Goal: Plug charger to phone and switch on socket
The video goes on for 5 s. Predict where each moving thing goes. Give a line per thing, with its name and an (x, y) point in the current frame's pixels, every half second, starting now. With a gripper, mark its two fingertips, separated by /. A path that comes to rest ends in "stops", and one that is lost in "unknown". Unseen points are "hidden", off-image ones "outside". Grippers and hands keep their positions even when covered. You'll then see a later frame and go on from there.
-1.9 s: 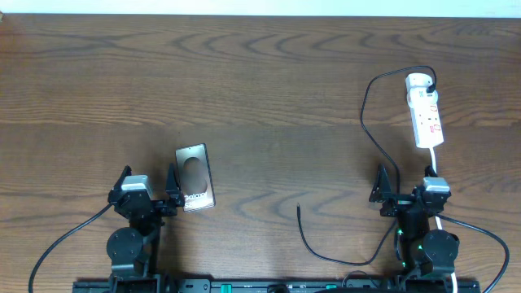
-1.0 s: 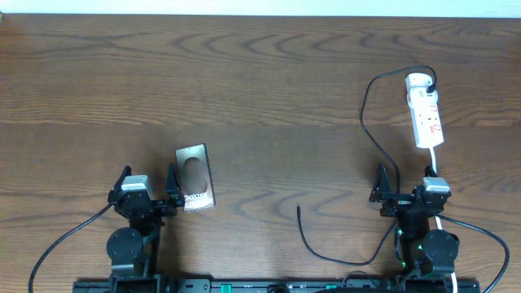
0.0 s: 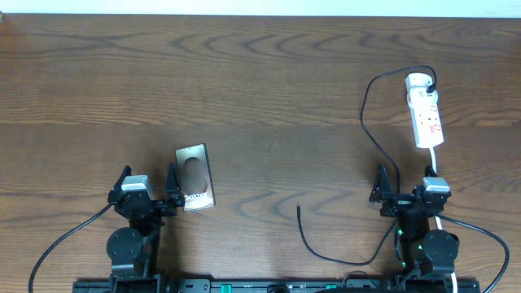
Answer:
robot's left gripper: (134, 168)/(173, 166) (134, 168)/(173, 166) (134, 168)/(173, 166) (135, 168)/(174, 167) (136, 141)/(176, 140) (159, 140)/(192, 133) (172, 151)/(192, 145) (176, 166)/(215, 160) (174, 162)/(213, 154) (176, 166)/(215, 158) (176, 173)/(215, 164)

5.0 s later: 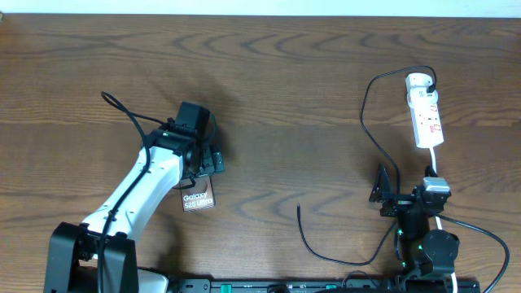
robot's left gripper: (176, 173)/(215, 164) (177, 173)/(215, 165) (179, 175)/(216, 169) (171, 177)/(209, 171) (175, 174)/(212, 169) (177, 177)/(214, 172) (181, 180)/(217, 175) stops

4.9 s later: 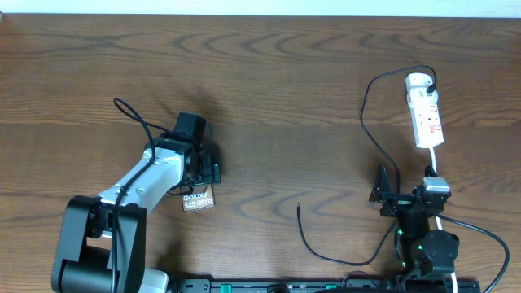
Galaxy smartphone: (195, 177) (195, 177) (195, 177) (195, 177) (195, 177) (198, 172) (204, 133) (194, 131) (193, 126) (193, 125) (179, 139)
robot's left gripper: (183, 180)/(214, 176) (183, 181)/(212, 177) (185, 180)/(211, 177) (185, 180)/(211, 177) (185, 180)/(211, 177) (188, 175)/(214, 171) (193, 137)/(220, 128) (196, 142)/(203, 114) (200, 139)/(191, 105) (201, 139)/(191, 105) (194, 151)/(186, 118)

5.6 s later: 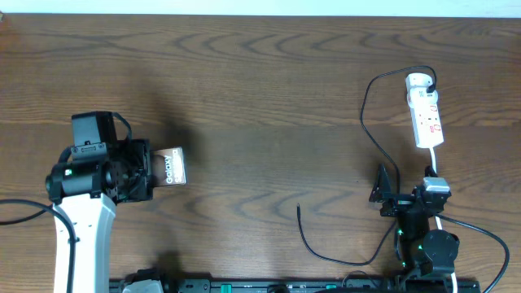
Galaxy smartphone: (152, 168) (156, 176) (156, 173) (158, 171) (161, 170) (164, 170) (167, 169) (172, 168) (178, 165) (181, 163) (181, 162)
robot's left gripper: (148, 183)/(147, 151) (154, 190)/(157, 160) (154, 187)/(157, 157) (156, 184)/(159, 154) (161, 183)/(163, 153) (164, 184)/(162, 155) (168, 183)/(164, 154) (176, 181)/(174, 151) (179, 179)/(177, 149) stops
robot's right gripper: (382, 165)/(425, 167) (382, 165)/(425, 167) (379, 161)/(421, 160) (344, 106)/(374, 90) (261, 96)/(264, 95) (201, 137)/(210, 142) (186, 153)/(197, 156) (179, 162)/(192, 163) (179, 163)/(193, 164) (178, 165)/(192, 165) (183, 168)/(193, 168)

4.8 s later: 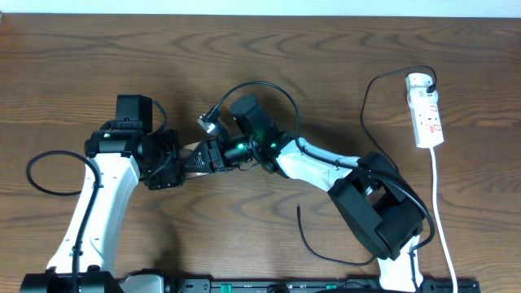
Galaxy smartphone: (181, 162) (181, 162) (181, 162) (181, 162) (181, 162) (181, 162) (186, 157) (205, 136) (217, 107) (200, 90) (196, 91)
robot's left gripper: (181, 177)/(179, 147) (181, 177)/(179, 147) (181, 177)/(179, 147) (181, 177)/(179, 147) (181, 177)/(179, 147) (181, 181)/(178, 143) (181, 182)/(180, 144) (182, 169)/(183, 129) (173, 143)/(182, 105) (169, 111)/(177, 75) (166, 107)/(176, 73)
robot's right gripper: (182, 168)/(194, 168) (183, 170)/(191, 169) (185, 170)/(188, 170) (186, 170)/(187, 169) (187, 169)/(187, 169) (187, 169)/(187, 169) (189, 167)/(189, 167) (210, 145)/(210, 145) (224, 105)/(224, 105) (210, 98)/(210, 98) (204, 95)/(204, 96)

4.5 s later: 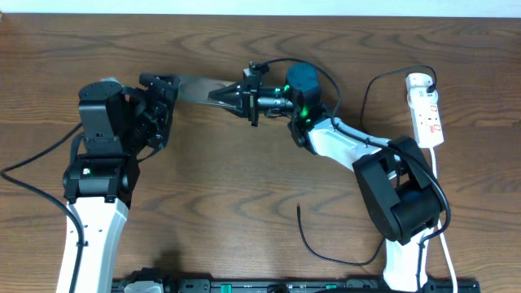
Galaxy smartphone: (200, 90) (196, 91) (192, 92) (188, 92) stops
robot's left gripper: (169, 111)/(177, 75) (166, 107)/(176, 73) (170, 110)/(172, 75) (170, 103)/(170, 70) (170, 99)/(170, 67) (171, 90)/(172, 59) (174, 93)/(175, 63) (171, 93)/(171, 66) (173, 88)/(173, 71) (173, 83)/(173, 75) (173, 79)/(173, 77)
robot's right gripper: (210, 98)/(210, 98) (204, 95)/(204, 96) (199, 99)/(199, 100) stops

